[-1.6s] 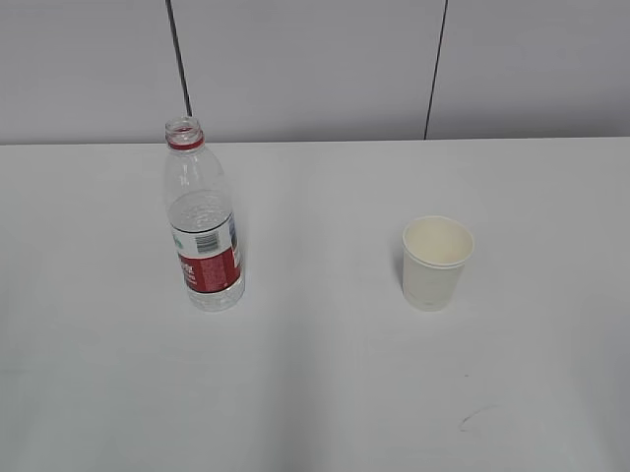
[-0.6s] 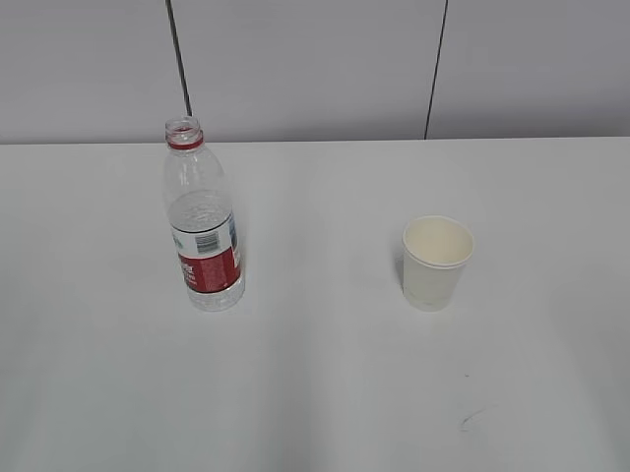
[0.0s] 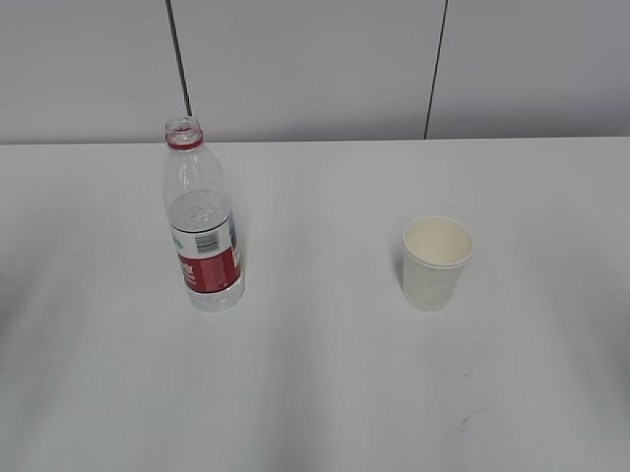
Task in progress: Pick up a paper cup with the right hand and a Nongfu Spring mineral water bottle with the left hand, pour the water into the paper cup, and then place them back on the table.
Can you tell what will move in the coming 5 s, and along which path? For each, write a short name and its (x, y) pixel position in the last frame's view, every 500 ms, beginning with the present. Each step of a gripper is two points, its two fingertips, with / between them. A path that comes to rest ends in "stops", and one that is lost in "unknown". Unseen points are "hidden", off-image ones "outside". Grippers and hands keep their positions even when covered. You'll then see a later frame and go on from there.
robot's left gripper: outside outside outside (39, 228)/(67, 236) (85, 222)/(111, 232) stops
robot's right gripper: outside outside outside (616, 270)/outside (512, 370)/(555, 352) (477, 367)/(513, 341) (482, 362)/(520, 341) (453, 325)/(492, 301) (461, 298)/(498, 280) (447, 295)/(491, 278) (423, 286)/(462, 267)

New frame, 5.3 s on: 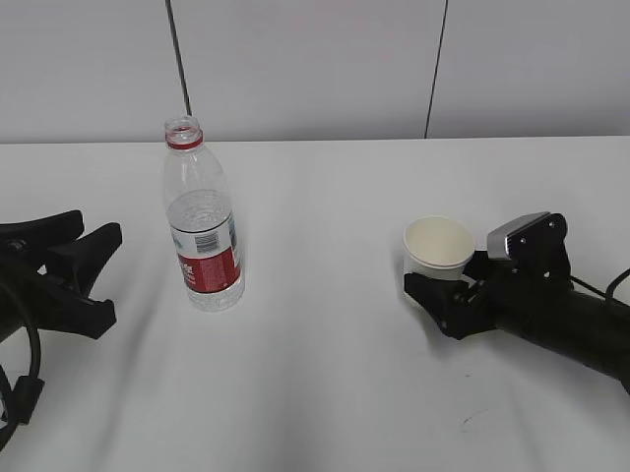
clear water bottle with red label: (202, 222) (202, 222) (202, 222) (201, 222) (197, 219) (193, 217) (194, 215) (190, 185) (191, 166) (193, 154) (197, 153)
white paper cup: (436, 263) (433, 262) (432, 262) (431, 263) (431, 263) (430, 263) (401, 267) (336, 262) (316, 264) (307, 265) (306, 260)
robot's left gripper: (85, 223)/(111, 232) (85, 223)/(111, 232) (87, 224)/(138, 242) (144, 222)/(191, 243) (192, 213)/(234, 231) (200, 218)/(226, 228) (201, 218)/(225, 228) (196, 181)/(222, 196) (195, 159)/(218, 183) (204, 138)/(222, 168) (209, 134)/(221, 167)
robot's right gripper: (411, 283)/(448, 262) (403, 276)/(437, 255) (406, 275)/(432, 258) (406, 275)/(432, 258) (406, 275)/(432, 258) (405, 276)/(431, 258) (381, 282)/(401, 260) (316, 279)/(331, 253) (290, 281)/(302, 253) (289, 282)/(300, 254) (288, 275)/(300, 247)

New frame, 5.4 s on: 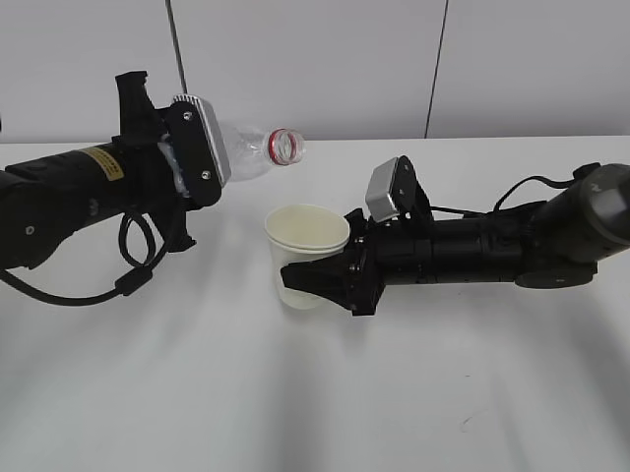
clear water bottle with red label: (200, 152) (200, 141) (199, 134) (199, 126) (199, 124) (197, 122) (196, 120) stops
robot's left gripper: (210, 130)/(220, 164) (209, 113)/(215, 147) (207, 103)/(212, 137) (206, 94)/(210, 129) (206, 91)/(210, 126) (204, 91)/(208, 125) (201, 88)/(205, 123) stops

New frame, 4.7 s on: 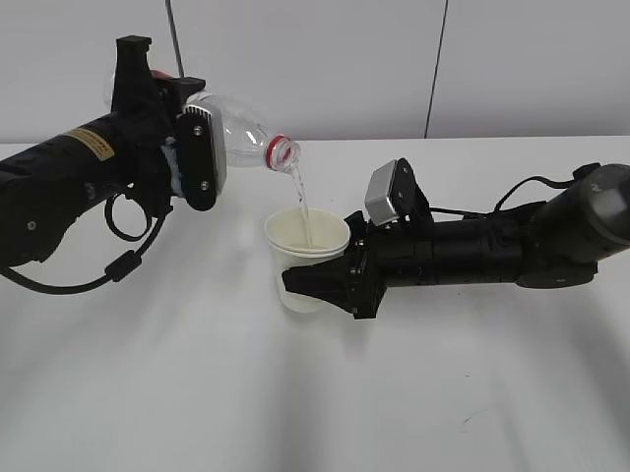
clear water bottle with red label: (195, 118) (192, 116) (189, 116) (188, 116) (188, 116) (188, 116) (185, 114) (182, 113) (176, 111) (166, 110) (158, 112)
robot's left gripper: (201, 88)/(205, 122) (199, 86)/(203, 120) (195, 85)/(200, 120) (195, 85)/(200, 119) (195, 85)/(199, 119) (195, 85)/(199, 119) (189, 83)/(194, 118) (187, 82)/(193, 117) (177, 82)/(188, 116) (158, 85)/(181, 115) (149, 108)/(179, 126)

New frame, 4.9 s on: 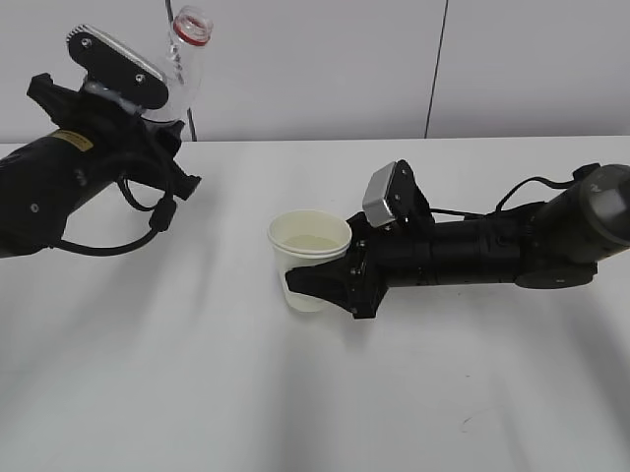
clear water bottle with red label: (157, 108) (159, 132) (161, 155) (162, 174) stops
white paper cup: (309, 260) (312, 251) (315, 242) (325, 230) (361, 206) (387, 198) (402, 203) (403, 207) (402, 210) (400, 212) (399, 215)
robot's left gripper: (147, 101)/(177, 121) (152, 125)/(183, 131) (161, 160)/(191, 162) (165, 180)/(194, 181) stops
robot's right gripper: (293, 278)/(306, 250) (293, 267)/(308, 241) (294, 261)/(310, 236) (300, 241)/(319, 220) (338, 215)/(359, 199) (367, 206)/(391, 193) (380, 210)/(406, 200) (381, 215)/(407, 204) (376, 213)/(409, 198) (376, 224)/(409, 210) (382, 234)/(415, 218)

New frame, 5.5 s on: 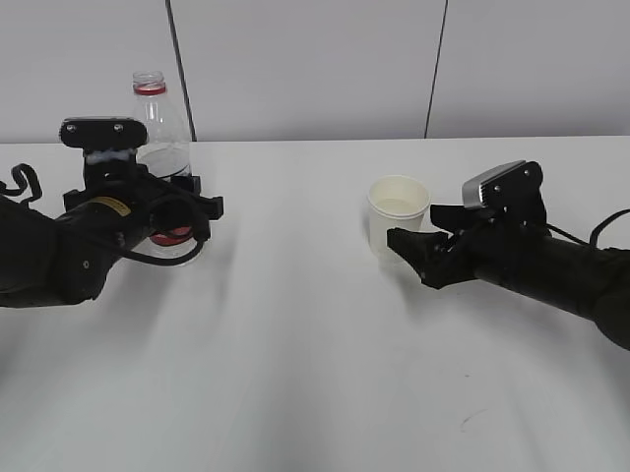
robot's left gripper: (167, 181)/(196, 182) (167, 181)/(196, 182) (165, 179)/(212, 185) (153, 129)/(205, 133) (129, 70)/(186, 75) (147, 19)/(204, 24) outside outside/(27, 7) outside outside outside
robot's right gripper: (394, 238)/(429, 218) (405, 244)/(441, 223) (408, 226)/(446, 204) (419, 198)/(459, 174) (426, 165)/(469, 144) (423, 78)/(467, 61) outside (463, 9)/outside outside outside outside

